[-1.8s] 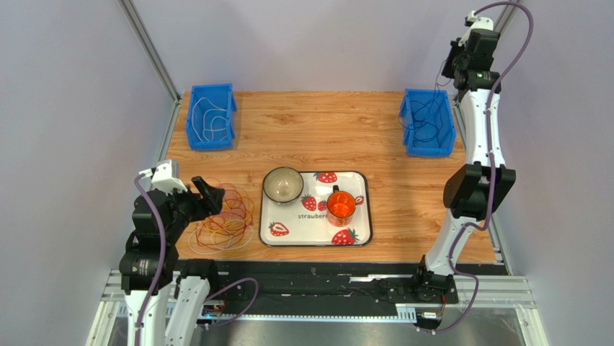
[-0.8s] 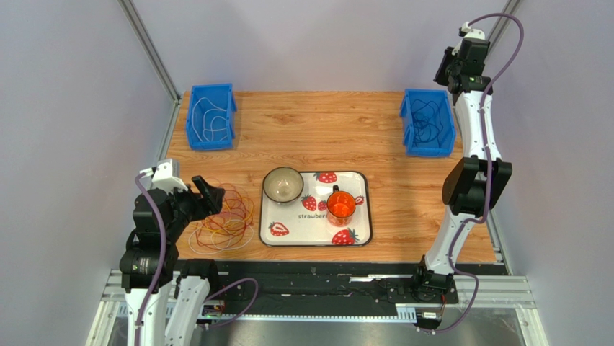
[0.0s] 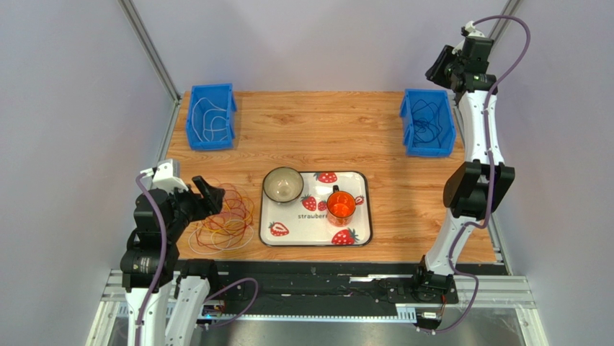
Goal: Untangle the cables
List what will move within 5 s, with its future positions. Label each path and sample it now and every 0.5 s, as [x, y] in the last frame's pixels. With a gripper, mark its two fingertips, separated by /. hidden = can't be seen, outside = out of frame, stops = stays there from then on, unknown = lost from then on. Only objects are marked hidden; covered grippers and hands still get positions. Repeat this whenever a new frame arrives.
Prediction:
pink cable: [222, 206] [222, 206] [222, 206] [222, 206] [222, 206] [222, 206] [222, 206] [222, 206] [221, 204] [217, 183] [209, 145]
yellow cable: [223, 222] [223, 222] [223, 222] [223, 222] [223, 222] [223, 222] [223, 222] [223, 222] [223, 222] [218, 220] [208, 222]
robot's left gripper: [201, 194]/[223, 189] [201, 194]/[221, 187] [199, 195]/[219, 186] [198, 200]/[217, 188] [200, 206]/[215, 194] [206, 204]/[219, 194] [205, 207]/[217, 197] [209, 209]/[218, 202] [213, 203]/[213, 203] [202, 175]/[202, 175] [188, 145]/[188, 145]
robot's right gripper: [429, 73]/[435, 76] [393, 83]/[402, 86] [355, 128]/[365, 129] [331, 165]/[340, 164] [332, 170]/[341, 168] [332, 172]/[341, 170] [331, 173]/[340, 171] [331, 174]/[340, 172] stops

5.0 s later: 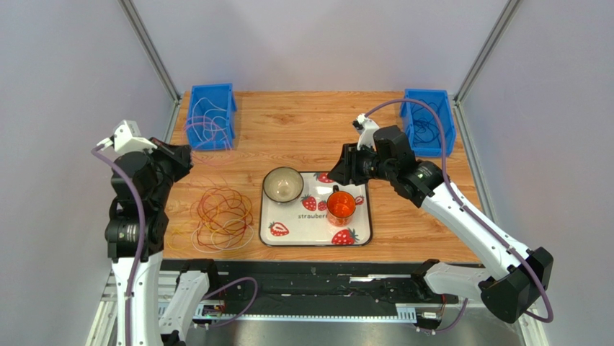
pink cable: [209, 144] [213, 151] [216, 158] [215, 139] [207, 113] [208, 95] [210, 90] [211, 100] [213, 114] [214, 122] [214, 122]
robot's left gripper: [188, 145]/[188, 145] [199, 154]/[199, 154] [203, 160]/[203, 160] [202, 145]/[202, 145] [185, 112]/[185, 112] [191, 89]/[191, 89] [196, 85]/[196, 85] [192, 87]/[199, 80] [188, 105]/[195, 98] [188, 172]/[196, 165] [188, 211]/[201, 196]
robot's right gripper: [328, 176]/[336, 174] [321, 177]/[329, 175] [321, 177]/[329, 175] [323, 180]/[331, 178] [328, 194]/[336, 192] [332, 196]/[341, 194] [334, 198]/[342, 196] [334, 199]/[343, 198] [335, 199]/[344, 197] [335, 200]/[343, 198] [335, 204]/[343, 202]

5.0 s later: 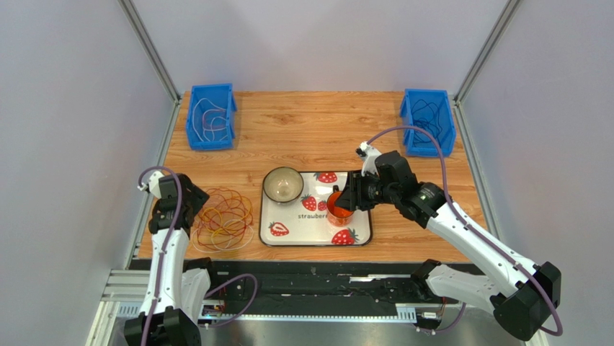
red cable: [220, 217] [220, 217] [220, 217] [220, 217] [220, 217] [220, 217] [219, 216] [217, 213] [212, 204] [213, 187] [220, 178]
robot's left gripper: [188, 211]/[201, 196] [192, 215]/[201, 197] [194, 209]/[201, 194] [196, 206]/[201, 194] [197, 205]/[201, 195] [199, 205]/[202, 200] [201, 200]/[201, 200] [183, 169]/[183, 169] [177, 135]/[177, 135] [215, 65]/[215, 65] [238, 80]/[238, 80]
robot's right gripper: [335, 204]/[343, 202] [335, 206]/[343, 204] [334, 207]/[343, 205] [334, 208]/[342, 206] [334, 208]/[342, 206] [334, 208]/[342, 206] [334, 208]/[342, 206] [334, 208]/[342, 206] [333, 205]/[341, 203] [325, 196]/[333, 193] [295, 177]/[306, 173]

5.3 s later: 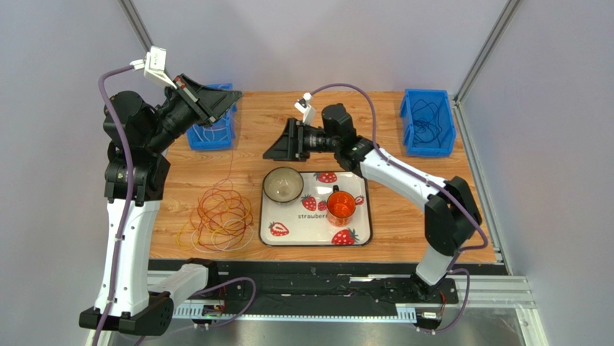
red cable: [222, 182] [222, 182] [222, 181] [222, 180] [223, 179] [231, 164] [257, 118] [283, 86] [289, 105] [295, 124] [298, 133]
robot's left gripper: [241, 91]/[241, 91] [241, 91]/[241, 91] [240, 86]/[240, 86] [241, 86]/[241, 86] [243, 87]/[243, 87] [242, 87]/[243, 86] [225, 118]/[234, 110] [232, 167]/[245, 159] [233, 141]/[246, 148] [247, 134]/[257, 149] [261, 134]/[267, 152]
robot's right gripper: [263, 156]/[273, 158] [241, 156]/[244, 159] [237, 176]/[242, 165] [226, 178]/[233, 165] [222, 176]/[224, 173] [224, 174]/[224, 174] [268, 99]/[268, 99] [287, 55]/[287, 55] [282, 88]/[282, 88] [290, 116]/[290, 116] [289, 125]/[289, 125]

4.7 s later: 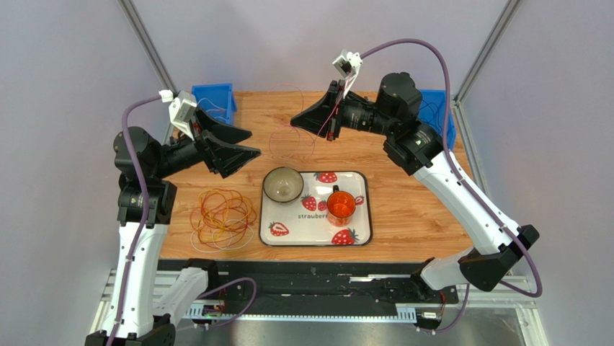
red cable: [297, 130] [298, 136] [295, 144] [288, 116] [216, 80] [196, 83] [195, 76] [192, 68] [189, 61] [186, 53] [191, 65]
robot's left gripper: [252, 133]/[260, 150] [267, 136]/[272, 151] [273, 133]/[273, 133] [251, 94]/[251, 94] [199, 55]/[199, 55] [170, 79]/[170, 79] [168, 62]/[168, 62] [172, 32]/[172, 32] [169, 17]/[169, 17] outside [180, 38]/[180, 38]
robot's right gripper: [291, 120]/[291, 120] [287, 127]/[287, 127] [284, 132]/[287, 128] [300, 137]/[316, 129] [340, 155]/[365, 147] [366, 131]/[396, 126] [361, 142]/[389, 137] [357, 153]/[383, 148] [349, 166]/[372, 161] [346, 170]/[368, 166] [344, 174]/[365, 170]

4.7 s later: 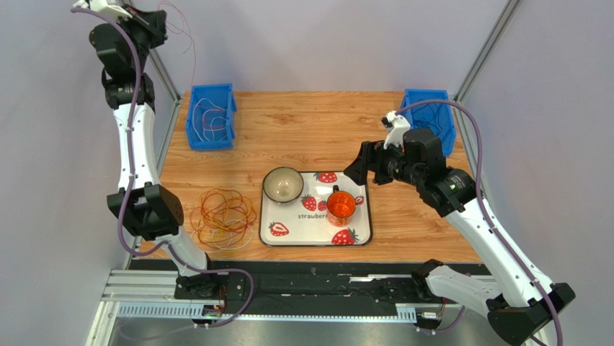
red cable: [185, 50] [194, 75] [204, 101] [208, 114] [211, 120] stops
robot's left gripper: [161, 11]/[161, 11] [185, 51]/[185, 51] [191, 78]/[191, 78] [186, 86]/[200, 78] [181, 92]/[198, 82] [181, 128]/[200, 117] [210, 186]/[226, 177] [214, 207]/[228, 199] [216, 211]/[229, 204] [223, 214]/[229, 211] [224, 213]/[229, 211]
robot's right gripper: [345, 171]/[367, 167] [344, 175]/[365, 171] [341, 177]/[361, 174] [340, 177]/[359, 174] [339, 178]/[358, 174] [336, 180]/[355, 177] [329, 190]/[346, 186] stops

